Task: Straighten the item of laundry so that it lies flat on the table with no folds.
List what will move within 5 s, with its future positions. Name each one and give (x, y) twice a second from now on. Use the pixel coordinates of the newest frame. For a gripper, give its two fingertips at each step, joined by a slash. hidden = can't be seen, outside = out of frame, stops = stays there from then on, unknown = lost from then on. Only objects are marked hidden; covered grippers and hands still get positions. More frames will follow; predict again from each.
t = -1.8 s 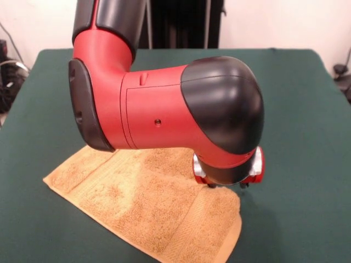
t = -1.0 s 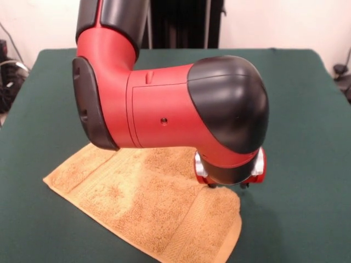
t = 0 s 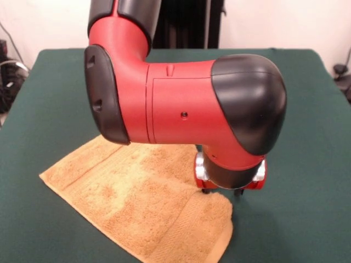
orange towel: (147, 190) (134, 192) (125, 195) stops
gripper: (235, 195)/(211, 193) (221, 207)/(197, 204) (209, 215)/(185, 211) (209, 215)/(184, 212) (208, 210)/(183, 206) (192, 185)/(166, 181) (184, 189)/(158, 183) (193, 202)/(167, 197) (205, 215)/(180, 209) (202, 227)/(177, 220) (203, 228)/(178, 221)

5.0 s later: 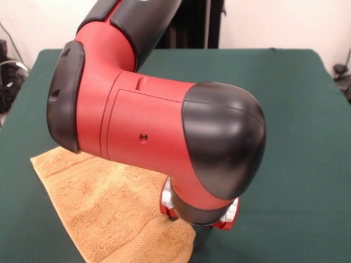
orange towel: (124, 197) (124, 197) (124, 197) (124, 198) (124, 198) (124, 198) (124, 198) (124, 198) (126, 197) (133, 196) (139, 193)
gripper: (203, 228)/(178, 221) (203, 228)/(178, 222) (186, 225)/(186, 225) (186, 225)/(186, 225) (186, 225)/(186, 225) (186, 225)/(186, 225) (187, 224)/(187, 224) (187, 223)/(187, 223) (188, 220)/(188, 220) (199, 216)/(199, 216) (210, 207)/(210, 207)

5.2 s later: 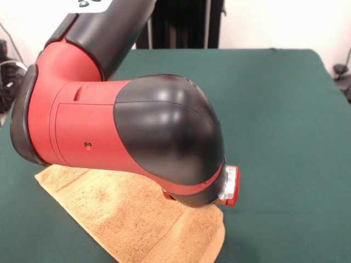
orange towel: (141, 192) (142, 190) (155, 185) (159, 181) (166, 179) (173, 179) (174, 179) (165, 181) (155, 185) (149, 187) (150, 186)
gripper: (210, 202)/(210, 202) (210, 195)/(210, 195) (221, 168)/(221, 168) (220, 159)/(220, 159) (226, 153)/(226, 153) (239, 150)/(239, 150) (230, 147)/(230, 147) (206, 144)/(206, 144) (189, 139)/(189, 139) (181, 142)/(181, 142) (189, 136)/(189, 136)

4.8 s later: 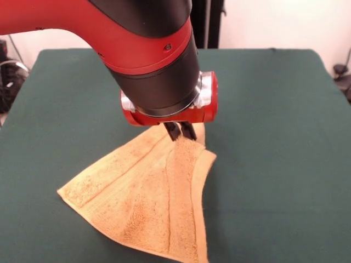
orange towel: (149, 187) (151, 186) (150, 185) (148, 184) (152, 184) (161, 183) (168, 183) (175, 184) (188, 199) stops
gripper: (184, 141)/(184, 141) (189, 136)/(189, 136) (183, 135)/(183, 135) (174, 133)/(174, 133) (181, 133)/(181, 133) (197, 131)/(197, 131) (206, 132)/(206, 132) (214, 134)/(214, 134) (236, 134)/(208, 135) (242, 132)/(213, 133) (234, 142)/(206, 142)

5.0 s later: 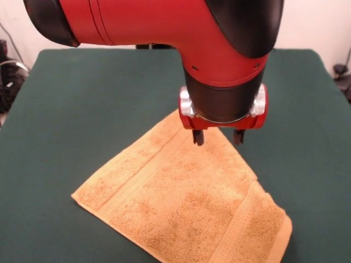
orange towel: (188, 199) (188, 199) (188, 199) (188, 199) (189, 198) (180, 192) (163, 180) (157, 175) (149, 172) stops
gripper: (232, 144)/(204, 143) (187, 175)/(161, 171) (161, 195)/(138, 190) (161, 197)/(138, 191) (162, 191)/(140, 186) (153, 172)/(132, 169) (140, 147)/(120, 145) (137, 139)/(117, 138) (131, 135)/(111, 135) (115, 122)/(94, 123) (104, 112)/(83, 113)

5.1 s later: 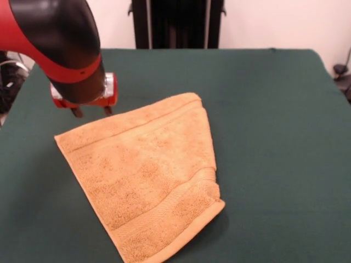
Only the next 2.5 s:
gripper: (105, 113)/(84, 114) (124, 134)/(101, 135) (149, 157)/(127, 158) (148, 160)/(126, 161) (148, 158)/(126, 160) (148, 156)/(126, 158)

